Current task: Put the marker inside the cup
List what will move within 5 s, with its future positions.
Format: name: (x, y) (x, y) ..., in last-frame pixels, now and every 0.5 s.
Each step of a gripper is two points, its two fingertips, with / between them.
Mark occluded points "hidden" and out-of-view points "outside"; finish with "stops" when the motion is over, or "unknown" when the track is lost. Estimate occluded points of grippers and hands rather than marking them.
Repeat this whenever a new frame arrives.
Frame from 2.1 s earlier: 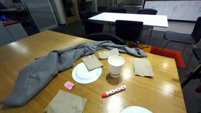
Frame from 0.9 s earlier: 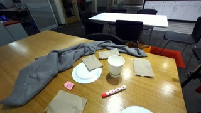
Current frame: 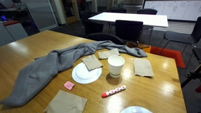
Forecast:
gripper: outside (128, 20)/(137, 32) (120, 42)/(128, 58) (117, 57)/(125, 74) (117, 57)/(125, 74) (115, 62)/(123, 79) (114, 73)/(122, 91) (110, 79)/(118, 96) (107, 84)/(115, 100) (109, 89)/(114, 100) (110, 93)/(110, 95)

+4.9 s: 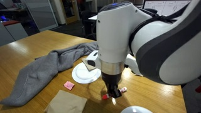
red and white polka-dot marker: (114, 94) (115, 93) (115, 94) (113, 90) (113, 80) (117, 63) (124, 51) (132, 42) (138, 34) (131, 34) (123, 35)
gripper: (110, 93)/(111, 95) (110, 92)/(114, 100) (109, 91)/(115, 101) (108, 93)/(110, 96) (105, 84)/(107, 88) (109, 64)/(110, 68) (117, 42)/(118, 44) (129, 33)/(129, 34) (130, 34)/(130, 36) (124, 34)/(126, 36) (117, 36)/(120, 37)

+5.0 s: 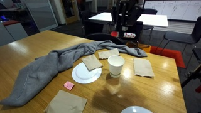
red and white polka-dot marker: (123, 35) (113, 38) (104, 38) (98, 32) (104, 32) (115, 36) (121, 37) (122, 39) (122, 32) (122, 25) (122, 25)
gripper: (117, 36)/(120, 37) (108, 39)/(113, 40) (100, 39)/(105, 41) (94, 33)/(99, 36) (99, 29)/(104, 31) (111, 34)/(116, 36) (118, 36)/(122, 37) (119, 38)/(124, 40) (120, 37)/(124, 38) (119, 21)/(124, 22) (119, 22)/(124, 23)

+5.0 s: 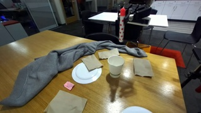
red and white polka-dot marker: (122, 25) (124, 32) (124, 40) (123, 46) (121, 50) (121, 54) (121, 59) (121, 63) (119, 66) (118, 68) (117, 69)
gripper: (119, 22)/(124, 23) (122, 30)/(126, 30) (122, 38)/(126, 39) (121, 46)/(125, 47) (118, 48)/(122, 49) (120, 55)/(124, 56) (120, 60)/(124, 61) (120, 60)/(123, 62) (117, 60)/(126, 64) (111, 53)/(127, 59) (109, 45)/(126, 52)

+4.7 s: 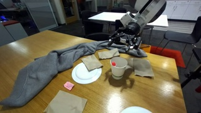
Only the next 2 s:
gripper: (110, 48)/(126, 54) (110, 48)/(129, 56) (106, 45)/(128, 53) (96, 36)/(113, 41) (95, 34)/(109, 34)

